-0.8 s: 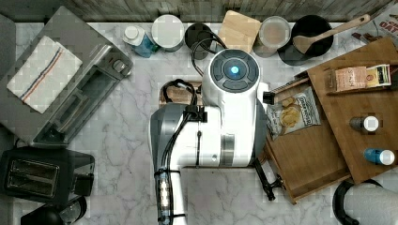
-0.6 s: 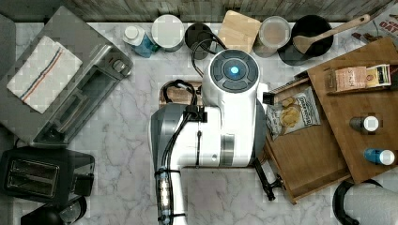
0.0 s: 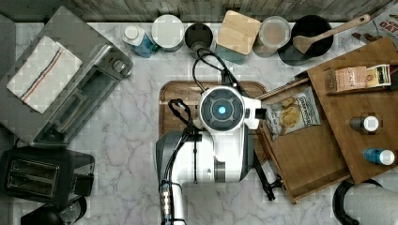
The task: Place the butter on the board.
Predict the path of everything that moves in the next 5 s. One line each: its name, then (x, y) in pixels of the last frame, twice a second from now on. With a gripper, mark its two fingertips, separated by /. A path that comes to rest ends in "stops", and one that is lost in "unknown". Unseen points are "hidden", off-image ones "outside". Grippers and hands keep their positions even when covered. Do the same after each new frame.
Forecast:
gripper: (220, 114)/(217, 109) (210, 138)/(207, 134) (203, 146)/(201, 141) (197, 146)/(194, 142) (192, 142)/(186, 130) (194, 150)/(183, 127) stops

